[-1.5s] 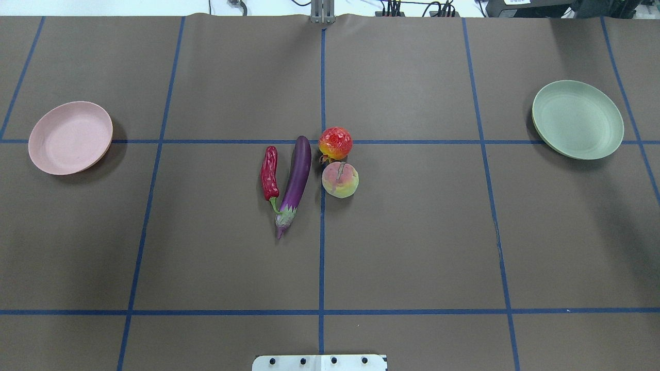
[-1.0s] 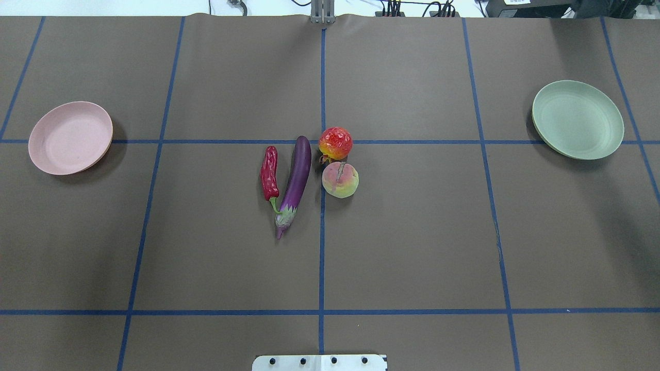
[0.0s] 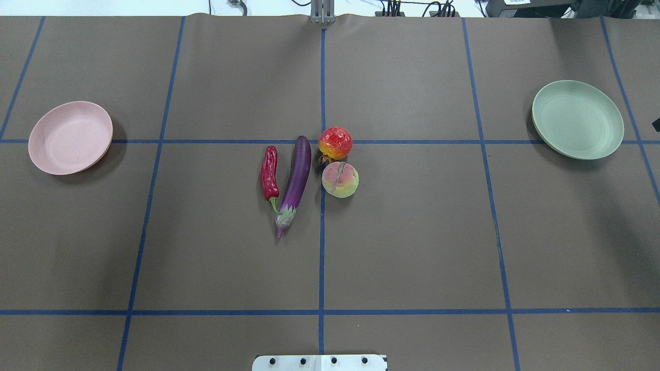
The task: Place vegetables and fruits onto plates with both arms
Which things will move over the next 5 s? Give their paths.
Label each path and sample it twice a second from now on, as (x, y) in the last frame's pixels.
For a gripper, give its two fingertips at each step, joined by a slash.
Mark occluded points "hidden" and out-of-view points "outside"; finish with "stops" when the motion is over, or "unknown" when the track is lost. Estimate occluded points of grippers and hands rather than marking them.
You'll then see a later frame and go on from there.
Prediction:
red chili pepper: (270, 176) (270, 176) (270, 176) (270, 176) (270, 176) (270, 176) (269, 176) (256, 167) (187, 118) (89, 90) (65, 99)
robot's left gripper: outside (6, 133)/(44, 128) (129, 143)/(167, 137) (209, 157)/(247, 148) (236, 173)/(272, 167) (246, 179)/(278, 174) (254, 182)/(276, 179) (256, 166)/(268, 164) (177, 119)/(190, 117) (84, 94)/(97, 93) (58, 102)/(71, 102)
robot's right gripper: (658, 129)/outside (623, 135)/(659, 134) (612, 136)/(646, 135) (606, 139)/(640, 137) (601, 140)/(634, 137) (598, 142)/(631, 139) (597, 143)/(630, 140) (593, 141)/(626, 137) (555, 121)/(588, 117) (485, 121)/(518, 117) (413, 129)/(449, 130)

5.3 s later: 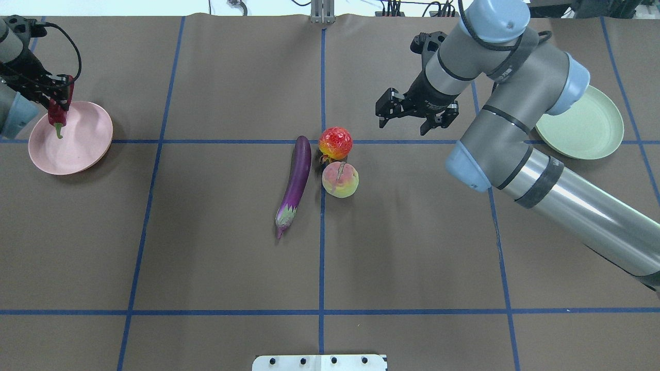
red pomegranate: (335, 144) (335, 144) (335, 144) (335, 144) (335, 142) (333, 133) (331, 124) (381, 80) (486, 65) (563, 93) (600, 124)
robot's left gripper: (53, 108)/(67, 107) (44, 109)/(69, 108) (34, 108)/(73, 106) (35, 107)/(74, 104) (35, 107)/(74, 104) (35, 107)/(74, 104) (74, 109)/(113, 104) (171, 145)/(207, 137) (238, 174)/(275, 166) (268, 188)/(306, 183) (273, 194)/(310, 195)
robot's right gripper: (384, 127)/(421, 133) (348, 129)/(382, 143) (333, 127)/(364, 147) (325, 127)/(354, 150) (324, 128)/(353, 150) (323, 132)/(350, 153) (321, 118)/(344, 136) (368, 67)/(394, 85) (473, 51)/(500, 64) (549, 88)/(577, 92) (585, 121)/(614, 121)

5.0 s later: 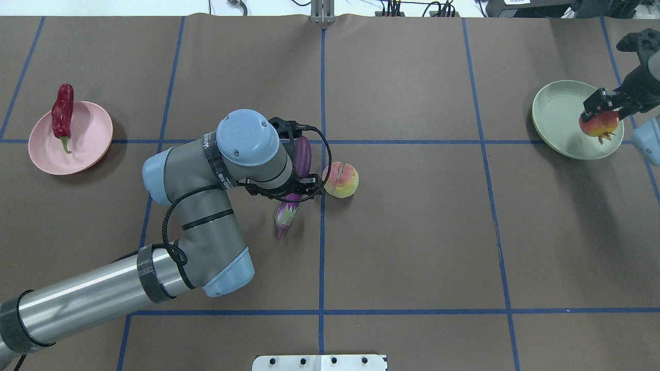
purple eggplant: (295, 187) (295, 187) (301, 186) (300, 185) (268, 165) (234, 145) (152, 142) (95, 142) (80, 143) stops
red pomegranate: (599, 123) (608, 133) (606, 135) (606, 135) (606, 135) (606, 135) hidden hidden hidden hidden hidden
robot's left gripper: (273, 194)/(310, 195) (275, 191)/(311, 198) (293, 187)/(317, 193) (294, 184)/(311, 189) (292, 178)/(305, 181) (235, 144)/(249, 146) (139, 142)/(153, 141) (85, 149)/(100, 147) (70, 144)/(86, 144) (60, 142)/(88, 142) (52, 134)/(95, 135)
robot's right gripper: (583, 119)/(612, 119) (595, 133)/(625, 130) (595, 124)/(630, 122) (595, 120)/(630, 117) (584, 107)/(621, 106) (519, 104)/(556, 112) (459, 122)/(497, 134) (443, 135)/(481, 147) (441, 138)/(479, 150) (433, 145)/(471, 157) (387, 167)/(424, 184)

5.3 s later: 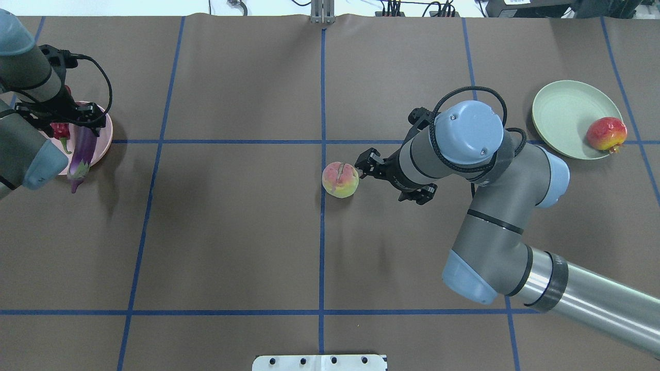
pink-yellow peach: (340, 179) (340, 179) (340, 179) (340, 179) (340, 179) (340, 179) (337, 171) (374, 122) (464, 97) (527, 98) (577, 104)
robot's right gripper: (365, 175)/(401, 195) (346, 170)/(375, 195) (334, 162)/(360, 190) (332, 166)/(357, 193) (331, 167)/(356, 194) (330, 168)/(354, 194) (328, 164)/(349, 187) (362, 107)/(383, 133) (450, 83)/(476, 103) (529, 89)/(558, 99) (567, 104)/(596, 103)

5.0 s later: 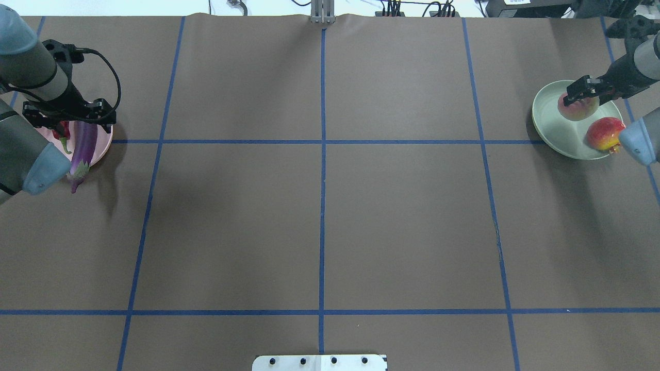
robot's left gripper: (64, 132)/(108, 130) (66, 131)/(109, 129) (66, 131)/(110, 129) (53, 140)/(97, 140) outside/(42, 130) outside outside outside outside outside outside
robot's right gripper: (565, 103)/(594, 103) (566, 108)/(596, 106) (566, 101)/(599, 99) (594, 85)/(627, 86) (627, 82)/outside outside outside outside outside stops

